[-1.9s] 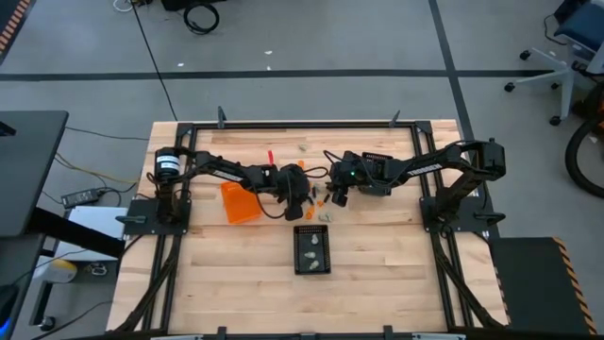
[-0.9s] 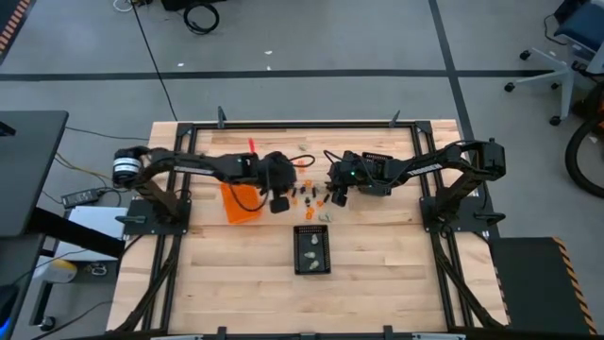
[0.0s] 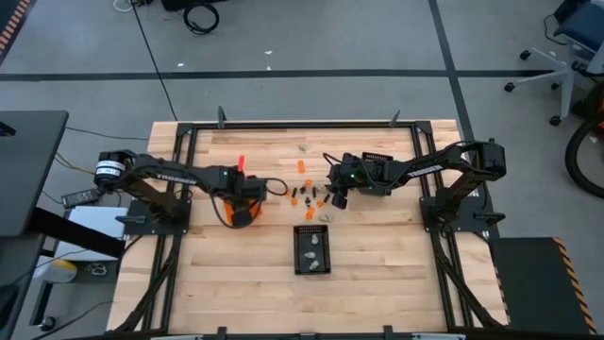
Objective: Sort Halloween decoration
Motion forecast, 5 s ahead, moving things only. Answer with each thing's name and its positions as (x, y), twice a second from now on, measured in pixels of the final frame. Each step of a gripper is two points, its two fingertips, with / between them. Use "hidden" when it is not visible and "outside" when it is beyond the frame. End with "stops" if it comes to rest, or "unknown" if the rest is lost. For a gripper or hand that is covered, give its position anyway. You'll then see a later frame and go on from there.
robot's left gripper: (244, 197)/(244, 199) (246, 190)/(248, 199) (273, 183)/(275, 192) (291, 183)/(295, 191) (296, 181)/(300, 188) (294, 187)/(298, 194) (295, 190)/(296, 192) (286, 182)/(287, 185) (248, 190)/(250, 192) (246, 190)/(247, 193) (243, 195)/(244, 199)

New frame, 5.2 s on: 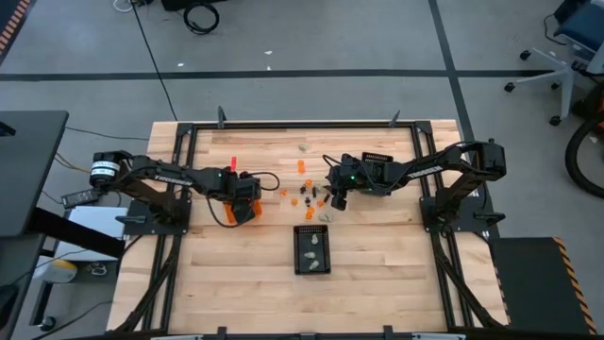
small orange pumpkin: (283, 193) (283, 193) hidden hidden hidden hidden (307, 184) (320, 181) (346, 177) (365, 170) hidden
robot's left gripper: (242, 194)/(245, 200) (257, 180)/(261, 191) (282, 184)/(286, 194) (283, 183)/(287, 193) (285, 188)/(286, 192) (284, 188)/(285, 192) (301, 183)/(302, 187) (321, 178)/(322, 182) (348, 174)/(349, 178) (366, 168)/(367, 172) (373, 178)/(374, 182)
robot's right gripper: (323, 187)/(326, 179) (323, 187)/(326, 179) (324, 187)/(326, 179) (324, 187)/(326, 179) (324, 187)/(326, 179) (325, 188)/(327, 180) (331, 181)/(334, 173) (359, 164)/(364, 157) (370, 157)/(376, 150) (372, 152)/(379, 146) (374, 146)/(381, 140)

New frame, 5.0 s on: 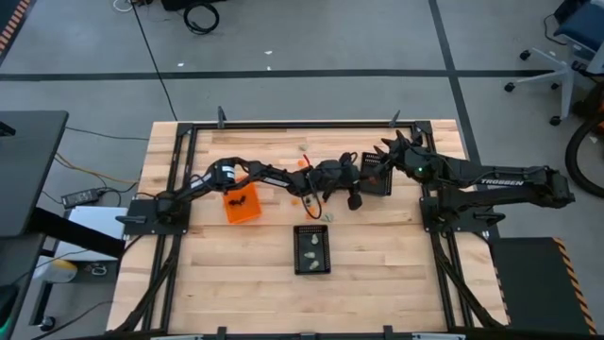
small orange pumpkin: hidden (301, 170) (301, 170) hidden hidden hidden (301, 170) (301, 170) (298, 171) (291, 175) (290, 176)
robot's left gripper: (373, 178)/(374, 182) (373, 181)/(374, 188) (373, 180)/(375, 187) (370, 171)/(372, 179) (341, 164)/(343, 171) (320, 164)/(322, 172) (303, 149)/(306, 157) (287, 133)/(291, 141) (274, 124)/(278, 132) (276, 128)/(280, 135) (276, 130)/(280, 137)
robot's right gripper: (374, 146)/(381, 140) (374, 148)/(381, 141) (374, 149)/(381, 142) (373, 150)/(380, 143) (371, 152)/(377, 145) (348, 166)/(353, 158) (322, 179)/(326, 172) (304, 176)/(307, 169) (296, 171)/(302, 162) (299, 174)/(303, 166) (302, 173)/(304, 168)

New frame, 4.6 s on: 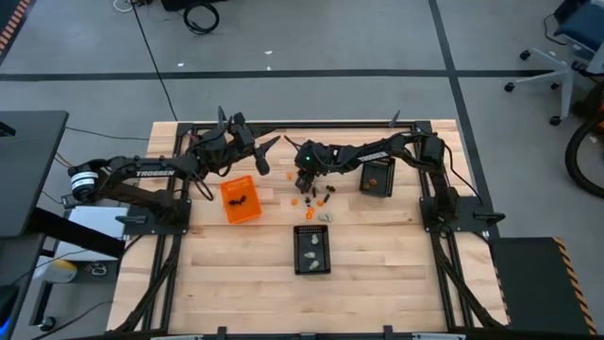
robot's left gripper: (276, 128)/(280, 136) (276, 130)/(280, 137) (276, 130)/(280, 138) (276, 130)/(280, 138) (276, 131)/(280, 138) (276, 135)/(280, 143) (281, 161)/(282, 169) (265, 159)/(267, 166) (266, 166)/(268, 173) (266, 165)/(268, 173) (266, 157)/(268, 165)
robot's right gripper: (299, 173)/(303, 167) (304, 172)/(306, 168) (319, 169)/(322, 164) (356, 165)/(359, 160) (370, 176)/(374, 171) (368, 178)/(373, 171) (333, 183)/(336, 174) (307, 188)/(309, 180) (307, 189)/(309, 179) (308, 186)/(309, 181) (325, 173)/(327, 167)

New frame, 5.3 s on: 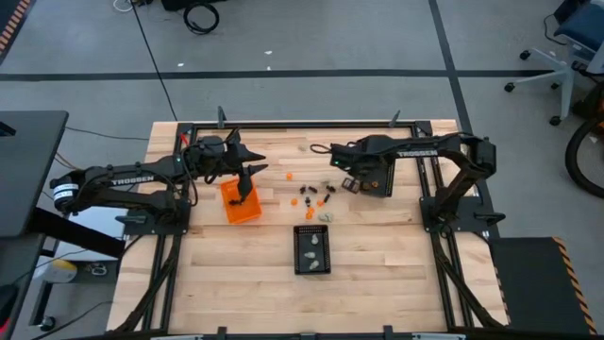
black bat ornament: (330, 188) (330, 188) (330, 188) hidden hidden hidden hidden (282, 200) (260, 204) (253, 208) (253, 209)
robot's left gripper: (266, 157)/(268, 165) (266, 157)/(268, 165) (266, 157)/(268, 165) (266, 156)/(268, 164) (266, 156)/(268, 163) (266, 156)/(268, 164) (266, 156)/(268, 163) (264, 159)/(266, 167) (252, 160)/(254, 168) stops
robot's right gripper: (357, 172)/(360, 167) (373, 181)/(377, 174) (361, 179)/(365, 172) (333, 188)/(336, 180) (330, 192)/(333, 186) (334, 191)/(335, 189) (334, 189)/(335, 187) (290, 201)/(290, 198) (261, 207)/(260, 204) (252, 211)/(252, 207) (264, 192)/(265, 183)

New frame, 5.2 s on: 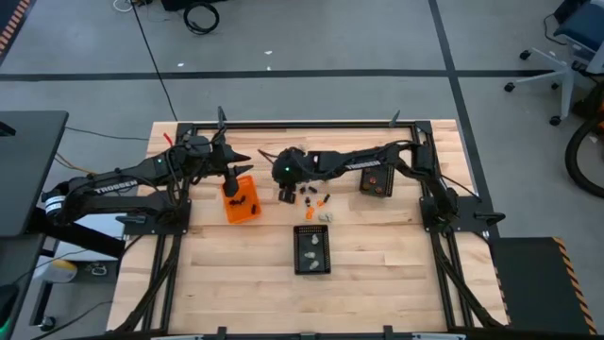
robot's right gripper: (278, 181)/(280, 173) (288, 179)/(292, 170) (287, 182)/(290, 175) (288, 197)/(288, 190) (281, 197)/(282, 186) (282, 198)/(283, 188) (284, 194)/(285, 189) (311, 190)/(312, 184) (358, 179)/(359, 173) (375, 183)/(377, 177) (374, 181)/(377, 172)

